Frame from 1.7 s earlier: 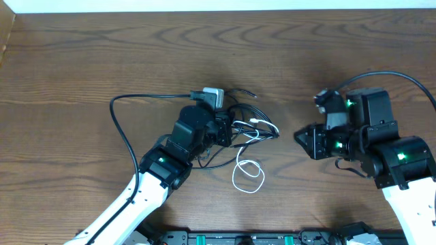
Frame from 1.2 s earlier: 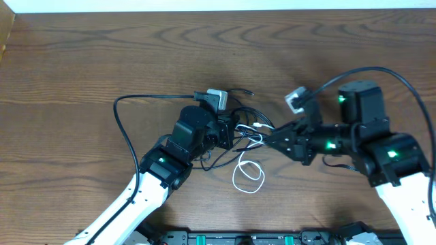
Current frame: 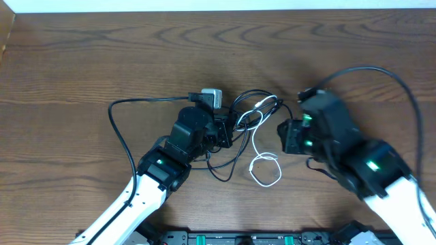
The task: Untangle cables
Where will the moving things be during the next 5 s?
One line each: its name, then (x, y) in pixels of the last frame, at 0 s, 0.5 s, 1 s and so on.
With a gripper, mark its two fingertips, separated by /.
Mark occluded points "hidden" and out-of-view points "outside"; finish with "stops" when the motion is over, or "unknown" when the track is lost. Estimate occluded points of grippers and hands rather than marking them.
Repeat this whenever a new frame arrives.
white cable: (261, 139) (261, 140) (261, 142) (262, 143) (262, 140) (264, 142) (268, 140) (270, 138) (269, 137) (267, 135) (263, 129)
long thin black cable: (225, 148) (224, 148) (224, 149) (222, 150) (219, 164) (217, 174) (217, 172) (211, 167) stops
coiled black USB cable: (252, 114) (251, 115) (250, 116) (247, 117) (244, 129) (249, 142) (264, 137) stops
robot's left gripper: (236, 115)/(237, 115) (236, 115)/(237, 115) (236, 115)/(237, 116) (239, 115)/(240, 116) (248, 121)/(249, 121) (249, 121)/(250, 121) (245, 134)/(265, 143) (242, 124)/(274, 141) (261, 121)/(285, 137) (267, 128)/(285, 142) (266, 127)/(267, 127)
robot's right gripper: (279, 127)/(289, 127) (256, 107)/(264, 108) (254, 100)/(265, 101) (252, 100)/(263, 101) (250, 99)/(259, 101) (273, 114)/(273, 114) (301, 122)/(301, 122) (344, 129)/(350, 133) (353, 133)/(365, 141) (352, 140)/(365, 147) (355, 143)/(363, 148)

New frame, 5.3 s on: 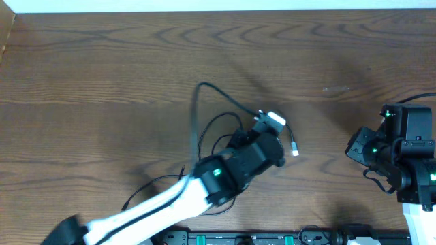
white cable: hidden hidden (278, 148) (277, 147) (276, 146) (278, 145) (293, 150) (304, 161) (294, 158) (291, 151) (291, 145)
long thin black cable: (208, 165) (210, 165) (211, 165) (211, 165) (211, 165) (212, 164) (215, 163) (219, 162) (215, 166) stops
coiled black USB cable: (269, 137) (273, 142) (276, 146) (276, 144) (275, 142) (276, 141) (286, 144) (292, 145) (296, 151) (295, 150) (294, 148)
robot's left gripper: (263, 131)/(265, 132) (273, 149)/(274, 150) (275, 148)/(276, 149) (275, 148)/(276, 149) (275, 148)/(276, 149) (275, 148)/(276, 149) (275, 148)/(276, 149) (280, 153)/(281, 154) (293, 167)/(294, 169) (294, 162)/(294, 164) (277, 135)/(307, 152)
robot's right gripper: (352, 141)/(356, 144) (308, 145)/(310, 145) (290, 143)/(292, 143) (281, 143)/(284, 143) (277, 135)/(283, 137) (273, 134)/(273, 134) (304, 136)/(304, 136) (310, 120)/(310, 120) (283, 112)/(283, 112) (288, 123)/(311, 129) (329, 143)/(360, 161)

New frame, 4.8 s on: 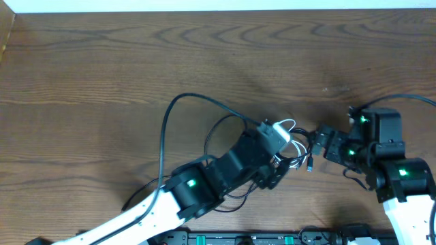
white cable: (291, 145) (291, 146) (292, 146) (292, 146) (291, 145) (287, 142) (285, 138) (284, 139) (284, 140) (283, 141) (279, 140)
long thin black cable: (214, 165) (214, 165) (214, 165) (214, 165) (214, 165) (214, 166) (215, 167) (220, 170) (226, 173) (230, 176) (230, 176)
coiled black USB cable: (294, 148) (294, 148) (294, 148) (294, 148) (292, 148) (287, 145) (283, 138) (279, 134) (276, 130) (273, 127) (272, 127)
robot's left gripper: (272, 137)/(295, 161) (277, 148)/(308, 149) (263, 137)/(290, 157) (276, 139)/(291, 164) (288, 142)/(298, 164) (294, 147)/(297, 154) (281, 130)/(283, 131) (254, 116)/(256, 117) (265, 118)/(267, 118) (274, 124)/(275, 125) (274, 124)/(275, 125)
robot's right gripper: (311, 136)/(343, 149) (355, 152)/(385, 179) (362, 157)/(391, 187) (359, 158)/(388, 188) (357, 158)/(385, 187) (355, 159)/(384, 188) (353, 163)/(372, 181) (318, 155)/(335, 163) (310, 149)/(322, 150) (307, 149)/(314, 148) (295, 143)/(302, 142)

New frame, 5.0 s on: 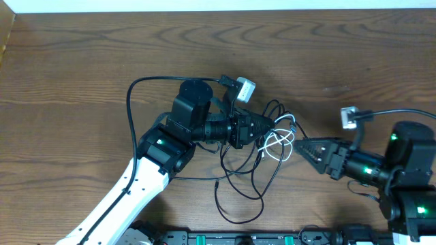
white cable: (279, 140) (276, 133) (273, 128) (272, 128) (264, 119) (273, 123) (283, 126) (292, 132) (303, 140) (219, 143) (234, 143)
long thin black cable: (230, 176) (229, 175) (227, 173) (221, 169) (218, 167) (217, 167) (215, 167) (208, 165) (193, 159) stops
coiled black USB cable: (272, 127) (269, 125) (265, 123) (258, 120) (256, 115) (257, 115) (258, 116) (250, 109) (228, 92) (217, 103) (226, 118)
robot's left gripper: (274, 124)/(275, 125) (272, 121)/(273, 121) (270, 122)/(271, 123) (254, 109)/(255, 109) (251, 108)/(252, 108) (253, 110)/(253, 111) (253, 111)/(253, 111) (244, 107)/(245, 108) (194, 91)/(195, 91) (205, 83)/(206, 83) (222, 87)/(223, 89)
robot's right gripper: (295, 143)/(302, 142) (276, 123)/(280, 125) (307, 122)/(307, 122) (390, 149)/(390, 149) (344, 130)/(355, 139) (300, 116)/(311, 131) (281, 128)/(281, 128) (373, 148)/(373, 148) (427, 161)/(427, 161) (392, 137)/(401, 151) (323, 127)/(335, 130)

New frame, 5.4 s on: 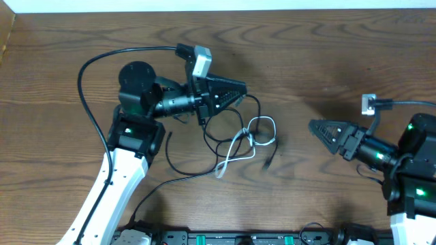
white cable: (247, 143) (235, 139) (233, 138) (233, 137) (232, 138) (232, 140) (258, 137) (283, 135) (283, 135) (283, 136) (291, 120)
long thin black cable: (193, 160) (198, 157) (201, 153) (202, 151) (203, 151) (204, 149) (221, 139) (238, 129) (238, 129) (238, 129) (248, 123)
coiled black USB cable: (233, 130) (209, 152) (208, 153) (212, 152) (215, 151) (223, 147) (253, 155) (283, 162) (283, 162) (283, 162) (298, 138)
robot's left gripper: (244, 88)/(245, 89) (248, 86)/(249, 88) (248, 76)/(248, 78) (247, 72)/(248, 73) (246, 70)/(247, 71) (244, 71)/(247, 72) (219, 103)/(241, 99) (189, 115)/(219, 113) (190, 120)/(220, 118) (185, 121)/(215, 119) (184, 120)/(215, 119)
robot's right gripper: (312, 124)/(319, 125) (287, 126)/(297, 124) (257, 138)/(271, 134) (231, 151)/(240, 136) (218, 154)/(225, 139) (241, 136)/(241, 136) (301, 118)/(301, 118) (307, 121)/(307, 121) (289, 121)/(301, 124) (278, 113)/(288, 123) (279, 109)/(281, 111)

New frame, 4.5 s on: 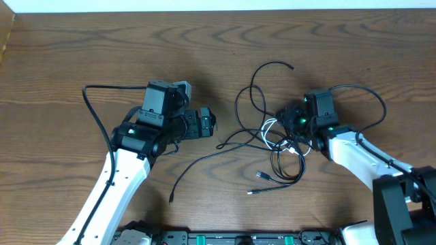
white cable: (283, 136) (291, 120) (299, 103) (307, 86) (305, 93) (330, 112) (381, 104) (411, 152) (423, 132) hidden hidden
long thin black cable: (238, 129) (248, 123) (258, 117) (267, 111) (274, 115) (283, 123) stops
coiled black USB cable: (283, 162) (298, 138) (314, 114) (330, 91) (330, 102) (339, 110) stops
robot's left gripper: (185, 121)/(215, 119) (184, 120)/(215, 119) (184, 120)/(215, 119) (184, 121)/(215, 119) (184, 122)/(215, 120) (185, 121)/(215, 119) (220, 104)/(248, 110) (231, 111)/(263, 121) stops
robot's right gripper: (278, 113)/(288, 123) (279, 109)/(281, 111) (293, 67)/(293, 67) (313, 77)/(313, 77) (317, 86)/(317, 86) (359, 46)/(359, 46) outside outside outside outside outside

